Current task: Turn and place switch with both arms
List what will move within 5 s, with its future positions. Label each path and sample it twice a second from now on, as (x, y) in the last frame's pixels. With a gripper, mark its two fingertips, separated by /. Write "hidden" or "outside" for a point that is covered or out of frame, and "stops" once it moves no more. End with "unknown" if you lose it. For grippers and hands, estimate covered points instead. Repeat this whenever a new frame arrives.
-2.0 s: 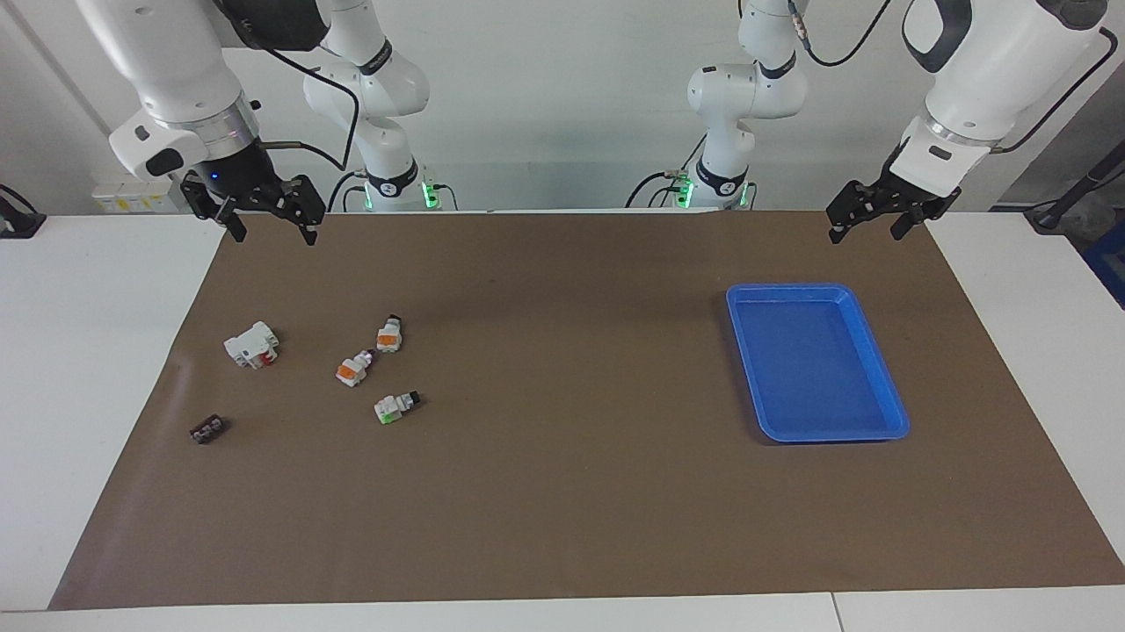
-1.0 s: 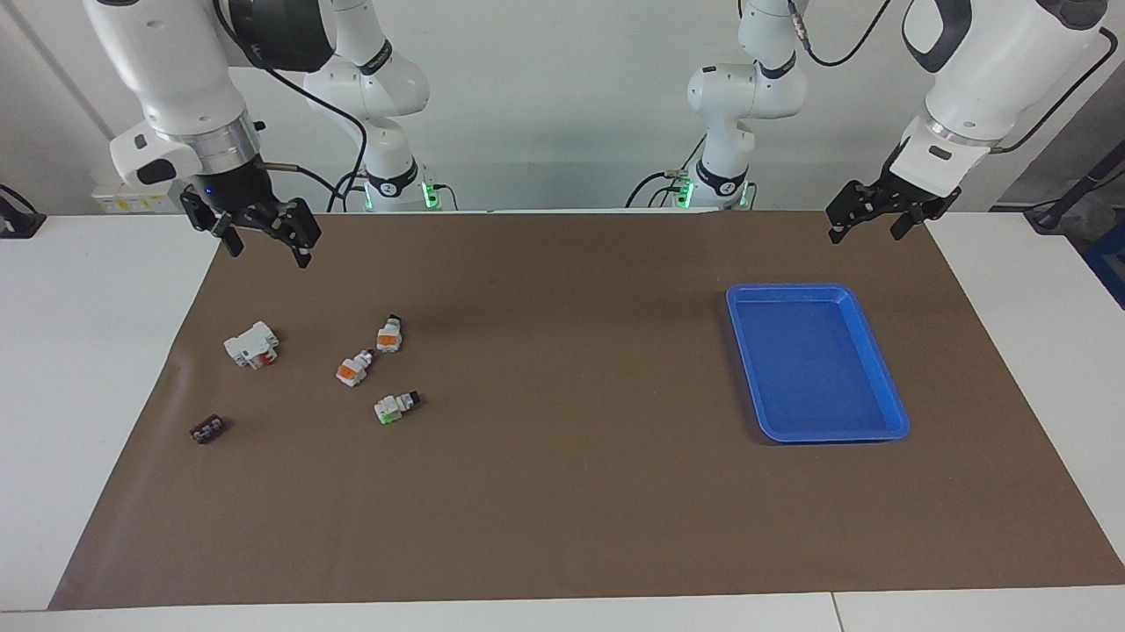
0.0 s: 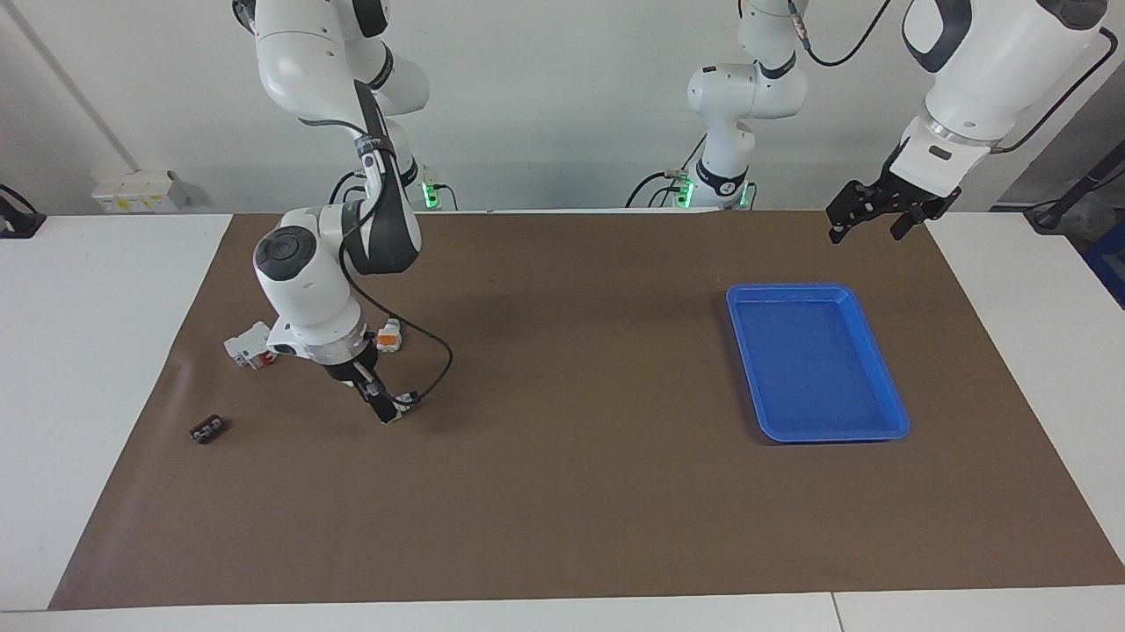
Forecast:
white switch with green block and black knob: (397, 407) (397, 407) (397, 407) (397, 406) (415, 396) (519, 356) (571, 321) (616, 287) (645, 265) stops
robot's left gripper: (837, 238)/(894, 234) (837, 238)/(894, 234) (837, 238)/(894, 234) (830, 238)/(888, 234) (827, 237)/(885, 233) (821, 241)/(872, 241) (762, 233)/(797, 245) (673, 235)/(701, 251) (664, 247)/(685, 258) (663, 248)/(679, 258) (651, 247)/(666, 257)
robot's right gripper: (364, 384)/(389, 419) (374, 390)/(394, 427) (378, 392)/(397, 430) (384, 396)/(397, 422) (408, 401)/(413, 415) (520, 362)/(522, 378) (615, 285)/(619, 302) (644, 266)/(648, 282) stops

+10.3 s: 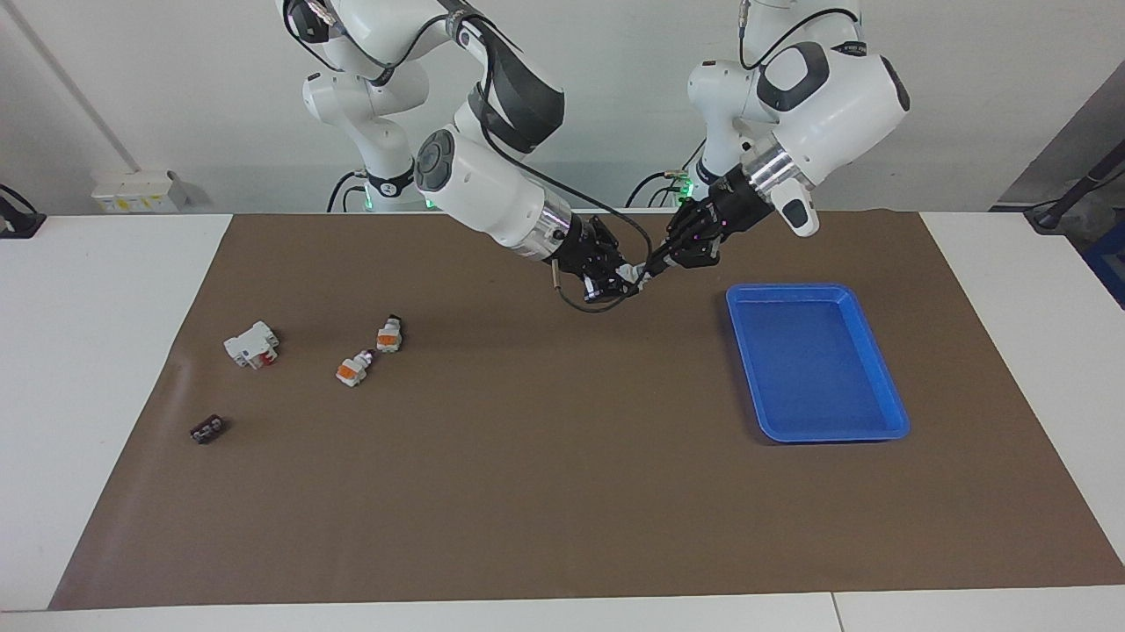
white switch with green block and black knob: (636, 270) (674, 285) (712, 301) (750, 316) (811, 308) (837, 312) (829, 321) (811, 324) (800, 320) stops
robot's left gripper: (653, 269)/(652, 265) (653, 271)/(652, 266) (681, 290)/(679, 285) (765, 304)/(765, 301) (835, 293)/(840, 292) (843, 300)/(848, 300) (843, 310)/(852, 311) (838, 303)/(860, 308) (827, 283)/(850, 288) (845, 220)/(892, 228) (839, 219)/(901, 227)
robot's right gripper: (632, 275)/(634, 292) (633, 276)/(634, 293) (633, 251)/(639, 294) (595, 240)/(618, 273) (467, 298)/(515, 313) (334, 283)/(395, 294) (234, 235)/(296, 246) (236, 231)/(297, 242) stops

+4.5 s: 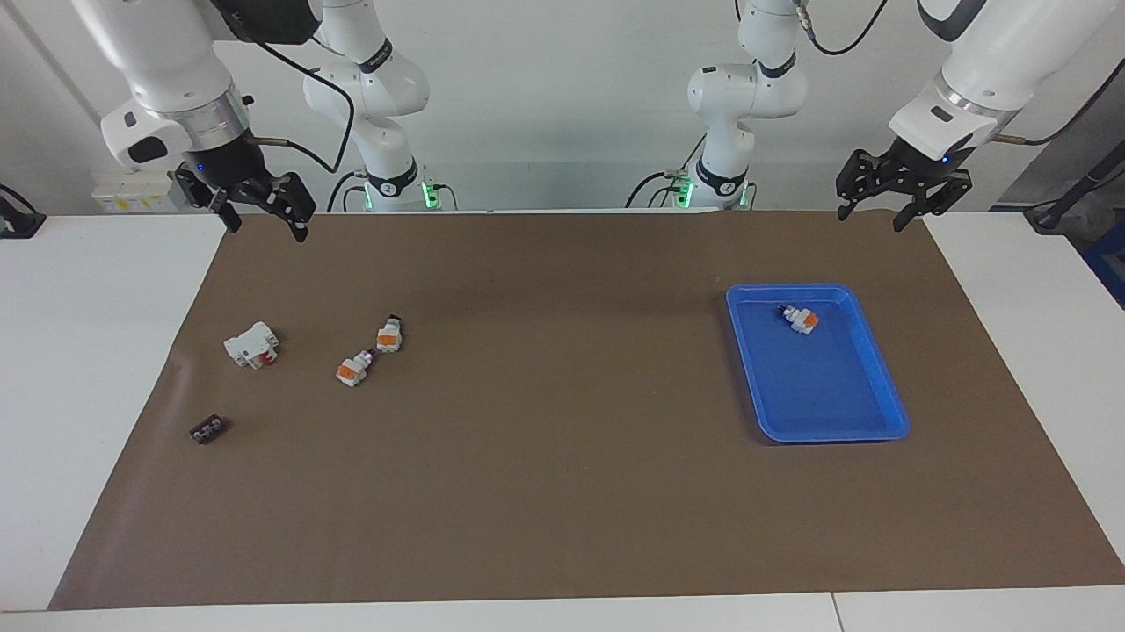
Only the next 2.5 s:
robot's left gripper: (845, 218)/(894, 226) (839, 220)/(900, 228) (833, 222)/(894, 227) (840, 229)/(903, 233) (839, 233)/(901, 237) (823, 236)/(885, 237)

